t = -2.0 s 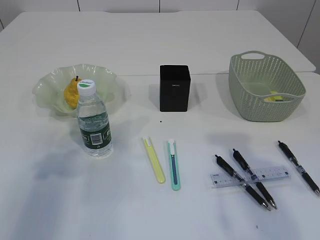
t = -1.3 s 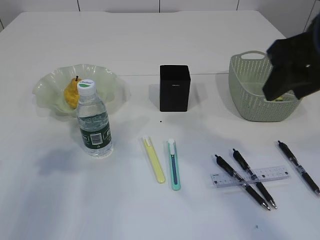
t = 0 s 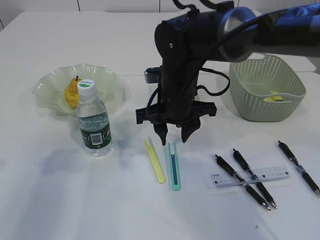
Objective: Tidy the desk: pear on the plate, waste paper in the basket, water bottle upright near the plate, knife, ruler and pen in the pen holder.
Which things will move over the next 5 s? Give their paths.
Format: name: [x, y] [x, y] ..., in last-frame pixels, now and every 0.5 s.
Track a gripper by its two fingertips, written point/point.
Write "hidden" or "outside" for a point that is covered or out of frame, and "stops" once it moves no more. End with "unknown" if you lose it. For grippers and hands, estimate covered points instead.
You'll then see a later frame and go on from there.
teal utility knife: [174, 164] [174, 164] [174, 164] [174, 164] [174, 164] [175, 164] [177, 154] [179, 138] [195, 126] [218, 120] [234, 111]
robot's right gripper: [165, 139]/[182, 137] [164, 152]/[181, 150] [166, 154]/[182, 152] [164, 153]/[180, 151] [165, 155]/[181, 154] [170, 154]/[176, 154] [170, 152]/[175, 151] [167, 131]/[172, 130] [175, 106]/[180, 104] [210, 107]/[216, 105] [220, 92]/[226, 90]

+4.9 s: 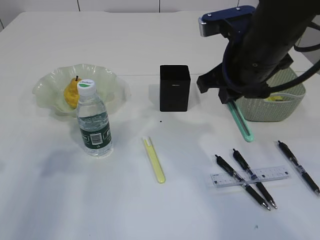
teal utility knife: [238, 116] [215, 83] [193, 51] [183, 52] [177, 59] [170, 66] [170, 70] [168, 82] stops
robot's right gripper: [225, 99]/[231, 97] [196, 48]/[201, 46] [185, 36]/[190, 34] [174, 38]/[178, 38] [170, 35]/[174, 34] [168, 53]/[171, 52] [168, 57]/[173, 56] [166, 58]/[176, 55] [194, 20]/[206, 18] [210, 31]/[223, 28] [193, 74]/[205, 73]

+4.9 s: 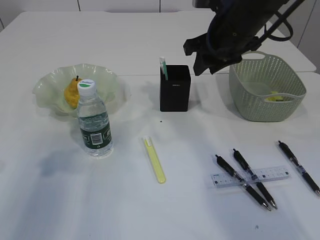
yellow utility knife: [154, 160] [154, 160] [154, 160] [154, 160] [154, 160] [154, 160] [154, 160] [154, 159] [153, 152] [153, 145] [167, 108]
robot's right gripper: [197, 70]/[210, 69] [168, 80]/[182, 77] [144, 96]/[158, 94] [141, 119]/[154, 117] [141, 130]/[155, 128] [141, 141]/[153, 139] [142, 142]/[155, 140] [144, 144]/[154, 142] [146, 144]/[150, 143] [145, 134]/[149, 133] [153, 94]/[158, 93]

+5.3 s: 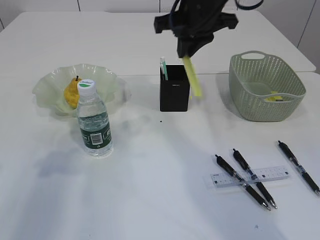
yellow utility knife: [190, 71] [211, 48] [195, 34] [180, 36] [171, 47] [170, 70] [172, 80] [174, 83] stops
robot's right gripper: [182, 53]/[187, 53] [205, 29]/[210, 28] [191, 13]/[195, 12] [176, 16]/[181, 16] [169, 30]/[173, 30] [165, 47]/[169, 46] [164, 54]/[171, 53] [167, 48]/[179, 46] [188, 32]/[202, 29] [222, 20]/[238, 16] [254, 46]/[270, 41]

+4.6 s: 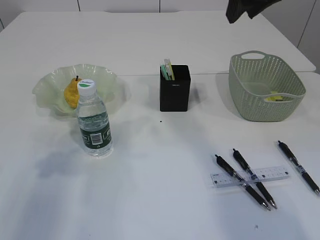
robot's right gripper: [234, 17]/[251, 13] [261, 66]/[278, 60] [286, 134]/[300, 125] [293, 137]/[307, 127] [293, 137]/[307, 127] [294, 137]/[305, 126] [304, 138]/[310, 123] [286, 142]/[283, 125] [251, 149]/[241, 131] [223, 174]/[213, 155] [221, 179]/[212, 161]

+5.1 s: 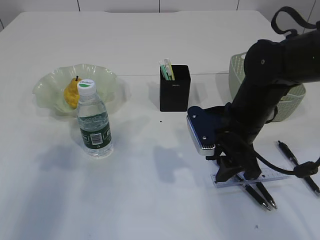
clear plastic ruler: [250, 177] [250, 177] [250, 177] [250, 177] [250, 177] [250, 177] [251, 178] [250, 174] [240, 147] [212, 98] [192, 71]
robot's right gripper: [220, 179]/[211, 161] [221, 183]/[213, 165] [226, 188]/[219, 169] [224, 190]/[217, 169] [221, 186]/[214, 166] [223, 192]/[215, 171] [224, 192]/[218, 177] [225, 193]/[220, 180] [210, 157]/[206, 144] [178, 96]/[178, 84] [163, 33]/[170, 22]

